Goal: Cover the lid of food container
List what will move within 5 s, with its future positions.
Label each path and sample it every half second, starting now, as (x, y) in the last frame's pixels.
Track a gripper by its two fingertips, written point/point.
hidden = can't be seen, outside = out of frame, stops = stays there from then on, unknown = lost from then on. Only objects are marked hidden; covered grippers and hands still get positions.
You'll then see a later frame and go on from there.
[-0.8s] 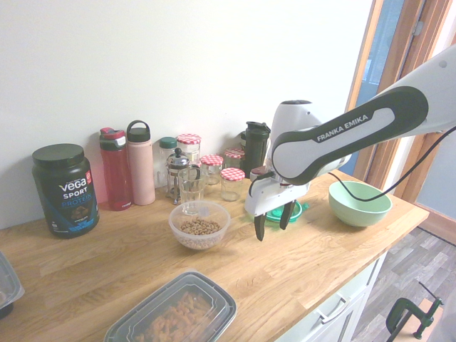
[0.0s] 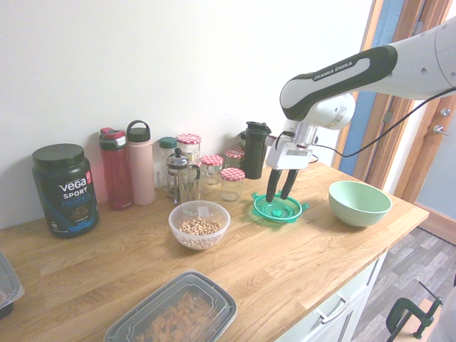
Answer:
green plastic container lid: (278, 208) (278, 208) (278, 208) (278, 208) (277, 209) (275, 209) (274, 210) (271, 210) (272, 205) (257, 178) (236, 153)
gripper: (284, 197)/(270, 199) (295, 189)/(282, 185) (295, 191)/(282, 184) (293, 197)/(280, 189) (290, 204)/(278, 195) (288, 205)/(276, 196) (285, 207)/(277, 201) (284, 209)/(281, 207) (281, 205)/(281, 204) (275, 161)/(275, 161) (244, 134)/(244, 134)

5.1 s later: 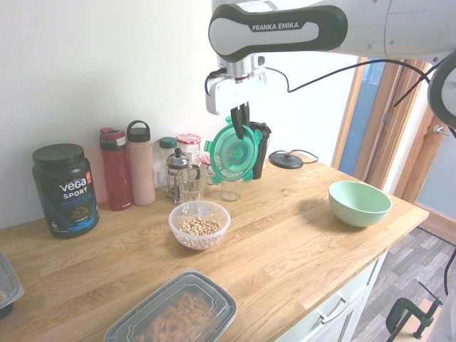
green plastic container lid: (234, 152) (226, 144) (223, 169) (210, 194) (200, 208) (196, 218) (194, 212) (190, 215) (190, 220) (190, 222) (190, 224)
clear round food container with cereal: (199, 225) (199, 225) (199, 225) (199, 225) (197, 227) (194, 230) (193, 230) stops
gripper: (243, 131)/(243, 131) (228, 120)/(228, 120) (222, 142)/(222, 142) (206, 172)/(206, 172) (197, 180)/(197, 180) (194, 188)/(194, 188) (196, 180)/(196, 180) (188, 185)/(188, 185) (185, 192)/(185, 192) (179, 205)/(178, 218) (175, 194)/(164, 222)

